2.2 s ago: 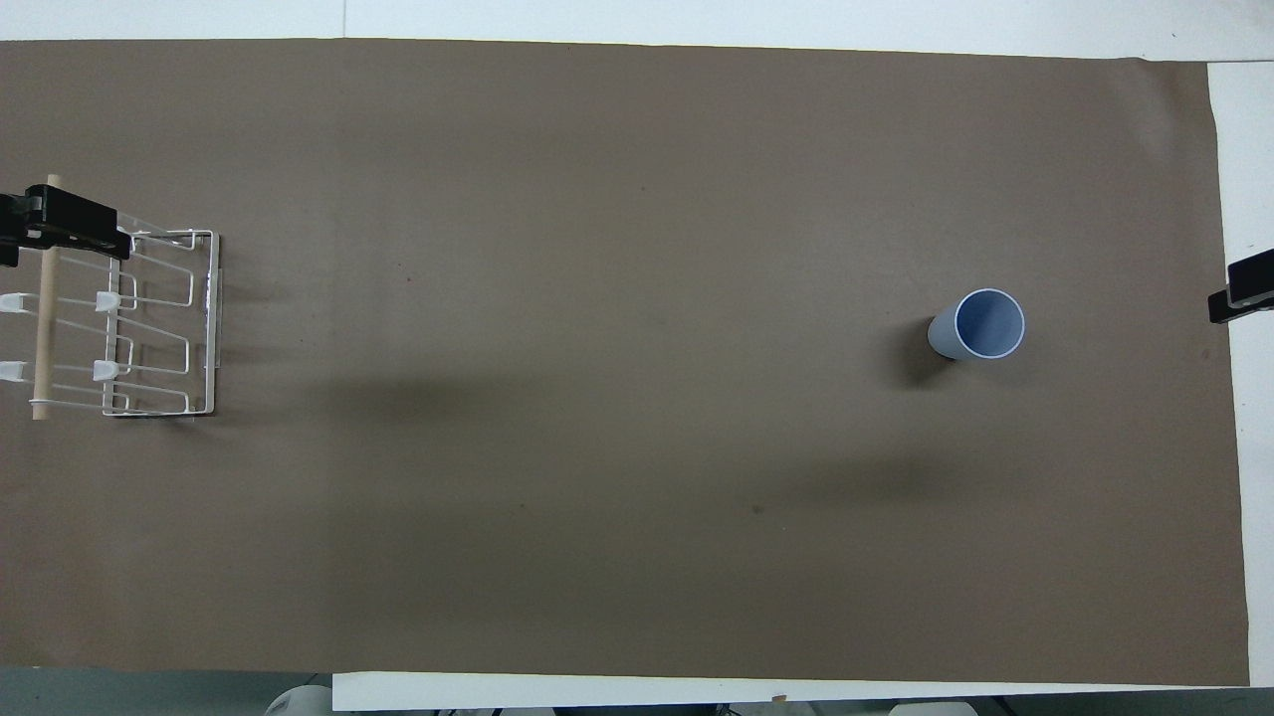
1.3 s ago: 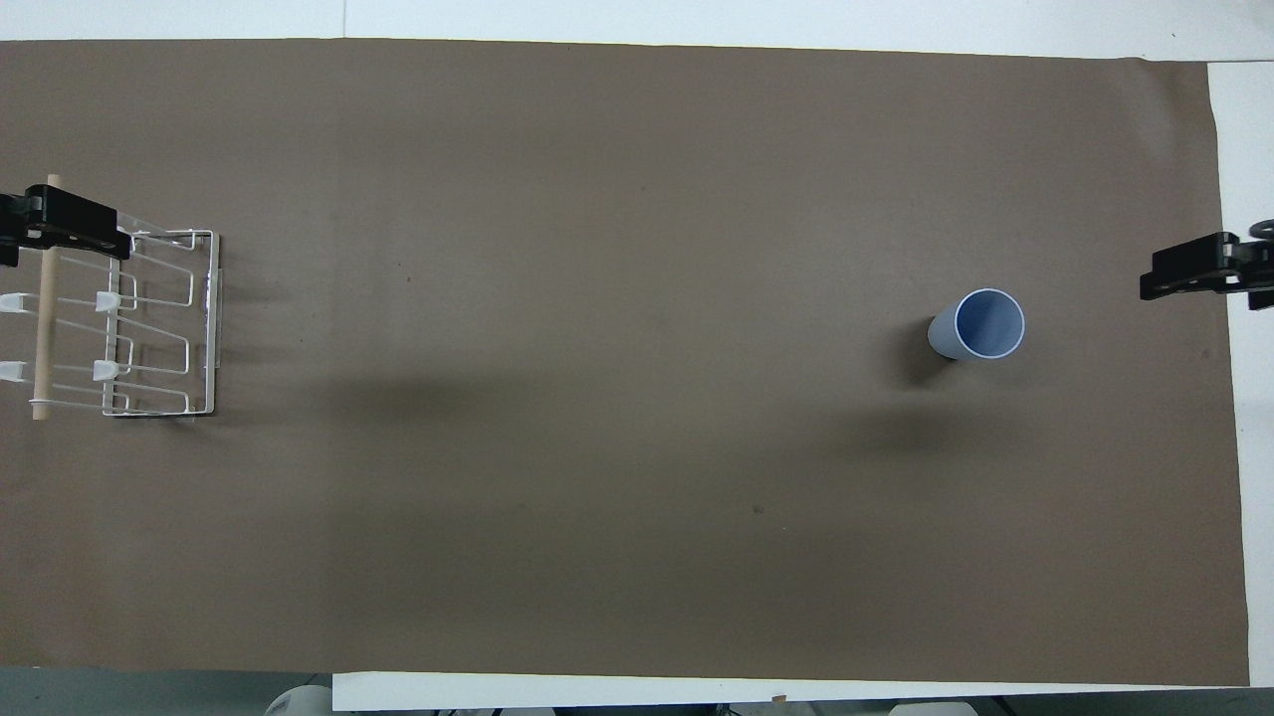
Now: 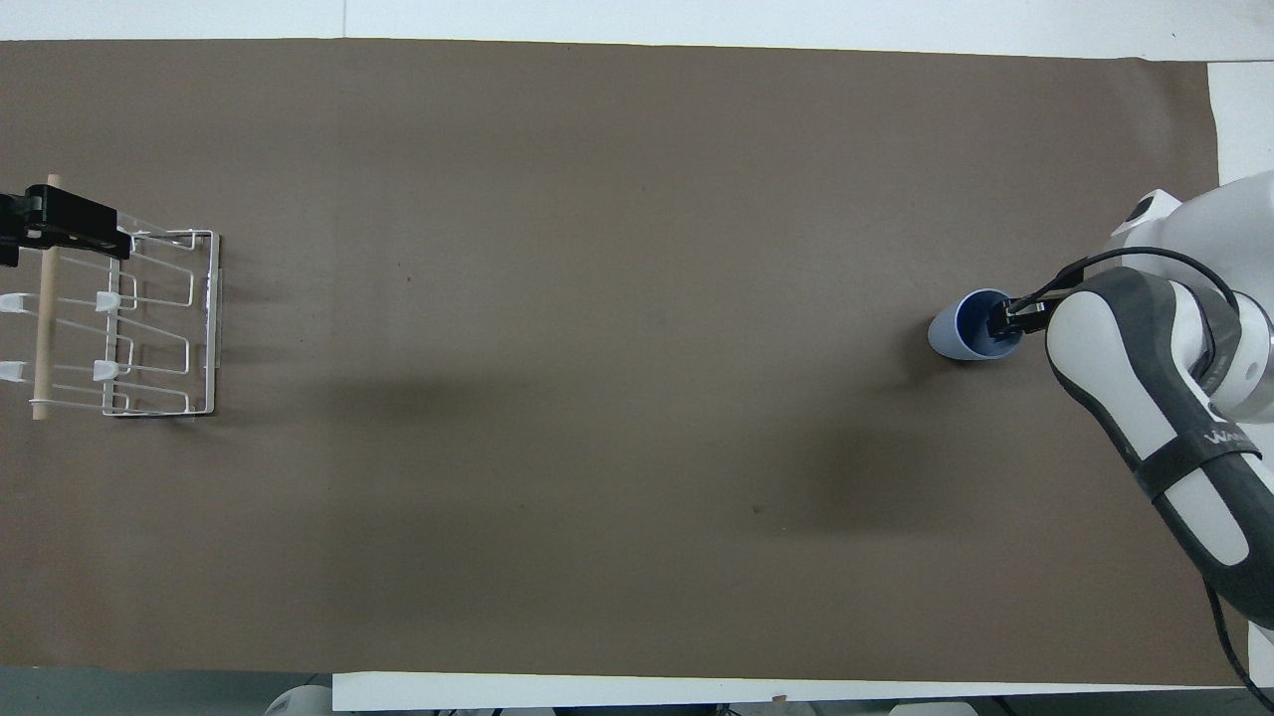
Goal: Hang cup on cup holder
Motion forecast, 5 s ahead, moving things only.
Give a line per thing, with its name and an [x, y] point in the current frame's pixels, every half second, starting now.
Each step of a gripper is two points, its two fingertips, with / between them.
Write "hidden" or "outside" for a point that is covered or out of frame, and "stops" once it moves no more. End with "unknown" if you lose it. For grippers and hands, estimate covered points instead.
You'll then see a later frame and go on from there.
blue plastic cup: [977, 326] [979, 328] [968, 280] [808, 211] [602, 204] [499, 244] [504, 259] [509, 265] [516, 266] [518, 254] [484, 239]
robot's left gripper: [110, 247]/[4, 255] [110, 247]/[4, 255] [110, 247]/[4, 255] [114, 252]/[9, 260] [159, 252]/[63, 286] [319, 186]/[275, 283] [406, 177]/[396, 290] [473, 185]/[469, 297] [511, 216]/[506, 316] [517, 222]/[512, 304] [480, 202]/[475, 283]
robot's right gripper: [1026, 324]/[989, 327] [1008, 325]/[1004, 326] [993, 275]/[990, 275] [840, 236]/[838, 234] [590, 223]/[588, 219] [538, 286]/[535, 282] [541, 293]/[539, 289] [541, 303]/[539, 299] [540, 305]/[537, 301] [543, 294]/[541, 290] [591, 299]/[556, 240]

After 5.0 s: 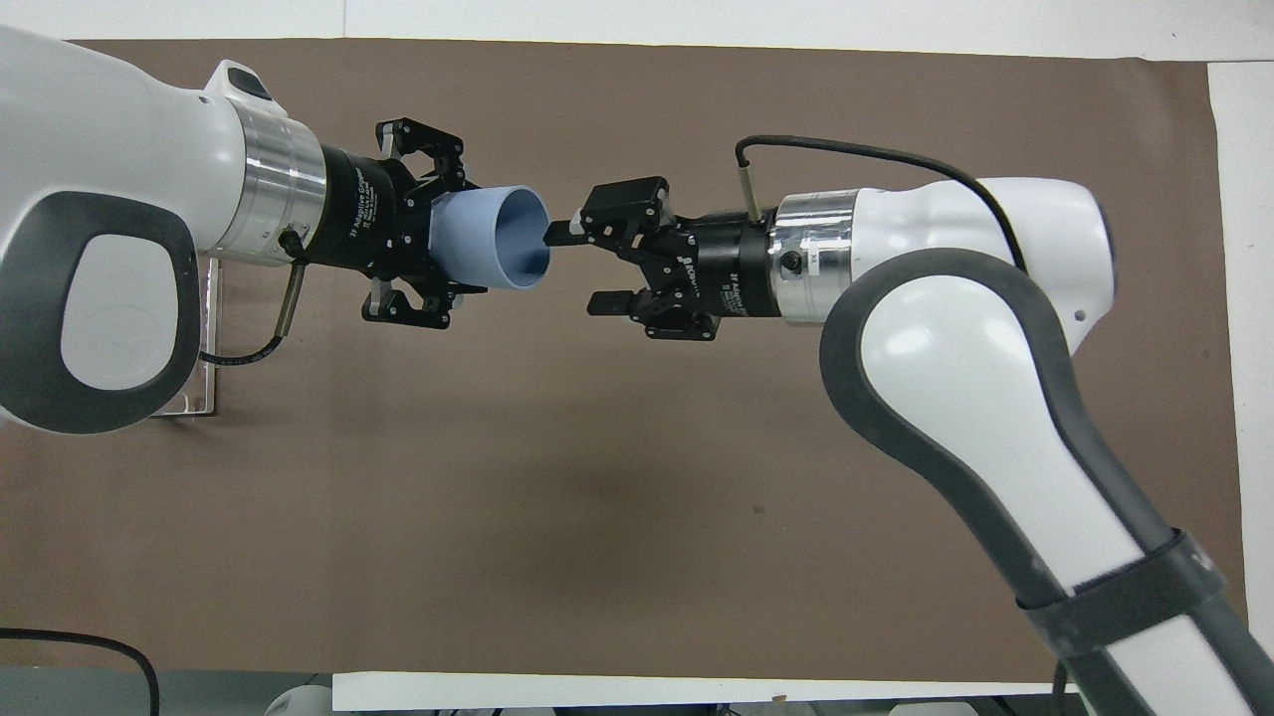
blue plastic cup: [488, 239] [319, 240] [203, 239] hidden hidden hidden hidden hidden [153, 249] stops
robot's left gripper: [483, 202]/[477, 284] [291, 199]/[277, 273] [93, 182]/[77, 252] [13, 143]/outside [33, 166]/[18, 232] [57, 196]/[42, 259] [73, 183]/[60, 252] [33, 153]/[9, 235] outside [114, 217]/[15, 267] [124, 231]/[19, 244]
robot's right gripper: [588, 301]/[553, 242] [824, 249]/[768, 188] [1118, 298]/[1032, 270] [1266, 335]/[1155, 321] outside/[1171, 327] outside/[1179, 333] stops

